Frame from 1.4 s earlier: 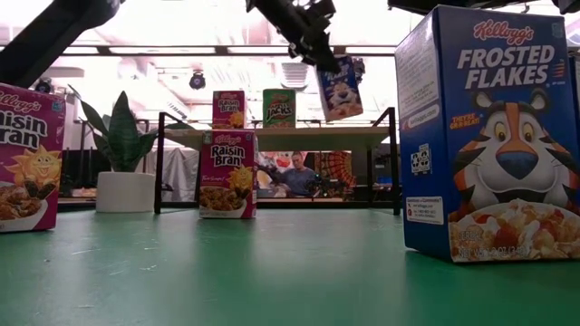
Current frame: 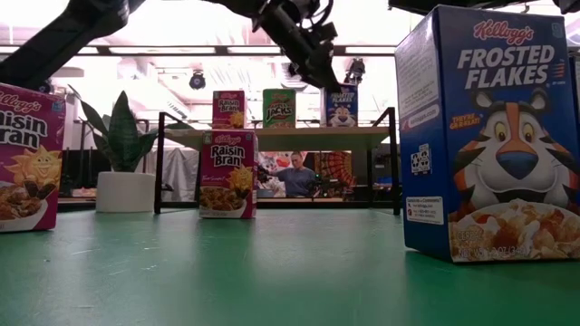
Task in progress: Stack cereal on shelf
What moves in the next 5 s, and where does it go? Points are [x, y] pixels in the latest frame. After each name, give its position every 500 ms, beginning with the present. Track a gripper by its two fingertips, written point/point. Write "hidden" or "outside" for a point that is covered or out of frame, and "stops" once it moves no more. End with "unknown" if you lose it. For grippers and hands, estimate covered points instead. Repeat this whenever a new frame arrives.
robot's left gripper: [332, 89]/[339, 89] [331, 74]/[336, 71] [330, 104]/[332, 106] [328, 112]/[330, 113] [349, 100]/[351, 100] [354, 96]/[356, 96] [351, 98]/[353, 99] [326, 77]/[327, 77] [283, 96]/[283, 96] [266, 103]/[267, 103] [284, 97]/[285, 98]

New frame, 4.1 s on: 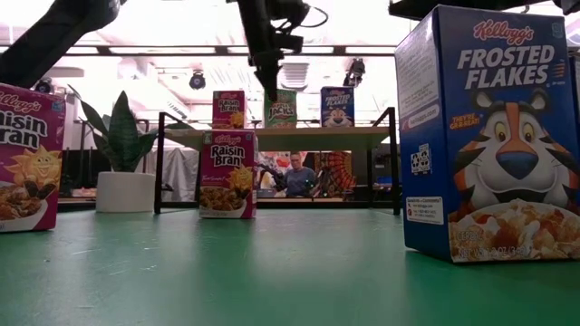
robot's left gripper: [276, 99]/[276, 100] [268, 103]/[269, 103] [286, 97]/[287, 97] [289, 88]/[290, 88] [285, 54]/[285, 54] [256, 7]/[254, 3] [127, 30]/[127, 27] [13, 48]/[23, 43] [3, 91]/[22, 84] [1, 114]/[17, 112] [5, 110]/[15, 108]
robot's right gripper: [383, 5]/[383, 5] [383, 5]/[383, 5] [383, 5]/[383, 5] [383, 5]/[383, 5] [383, 0]/[383, 0] outside outside stops

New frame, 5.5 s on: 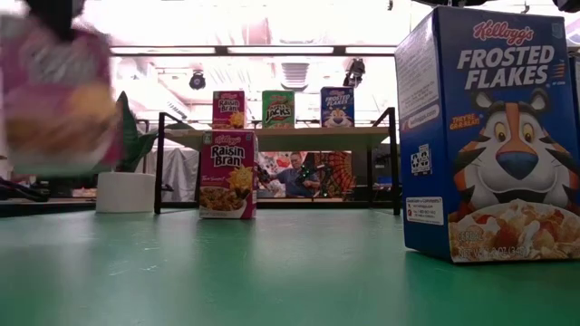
purple Raisin Bran box: [59, 98] [215, 26] [236, 51] [231, 79] [228, 102] [229, 103] [229, 103] [229, 103] [221, 104] stops
robot's left gripper: [61, 62]/[60, 51] outside [229, 25]/[229, 23] [224, 71]/[222, 70] [227, 85]/[226, 84] [230, 84]/[230, 83] [241, 63]/[243, 62] [256, 78]/[259, 78] [248, 86]/[250, 87] [250, 70]/[252, 71] [264, 16]/[265, 12]

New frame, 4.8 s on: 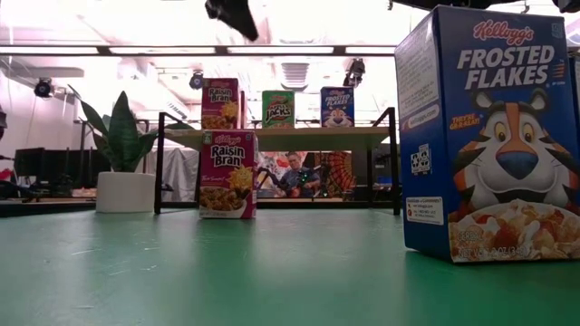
robot's left gripper: [254, 41]/[256, 40] outside outside outside outside stops
robot's right gripper: outside outside outside [432, 33]/[432, 34] [519, 16]/[521, 18] [529, 27]/[551, 54] [521, 74]/[539, 90] [521, 78]/[533, 89] [495, 53]/[507, 67] [412, 18]/[422, 32] [331, 17]/[337, 28]

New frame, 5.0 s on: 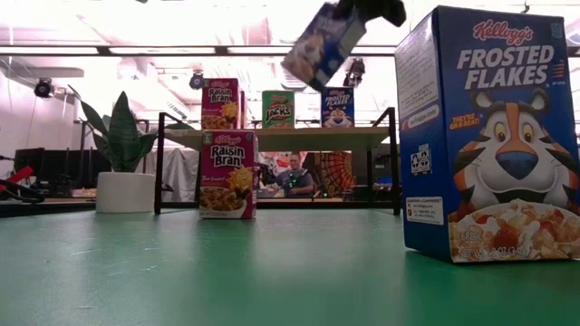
blue Frosted Flakes box: [324, 46] [333, 81] [325, 89] [318, 96] [315, 101] [317, 101] [319, 101] [319, 101] [325, 102] stops
robot's right gripper: [331, 17]/[337, 28] [332, 59]/[337, 62] [317, 76]/[322, 78] [318, 79]/[326, 82] [301, 59]/[306, 63] [319, 79]/[319, 79] [312, 68]/[312, 68] [291, 82]/[291, 82] [300, 85]/[300, 85] [300, 73]/[300, 73] [316, 82]/[316, 82]

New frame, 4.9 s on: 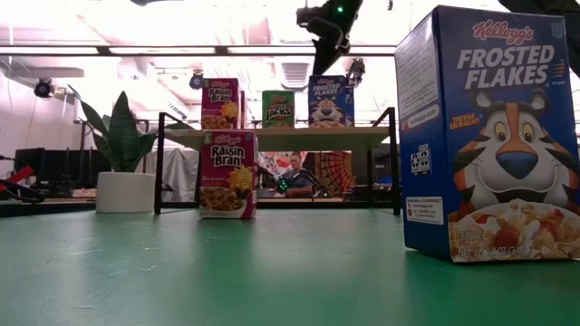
robot's left gripper: outside outside outside outside outside outside outside [200, 7]/[199, 3] stops
robot's right gripper: [315, 81]/[315, 81] [320, 84]/[320, 84] [325, 86]/[325, 86] [329, 87]/[329, 87] [327, 83]/[327, 83] [326, 74]/[326, 74] [321, 41]/[321, 41] outside outside outside/[407, 1] outside/[434, 28]

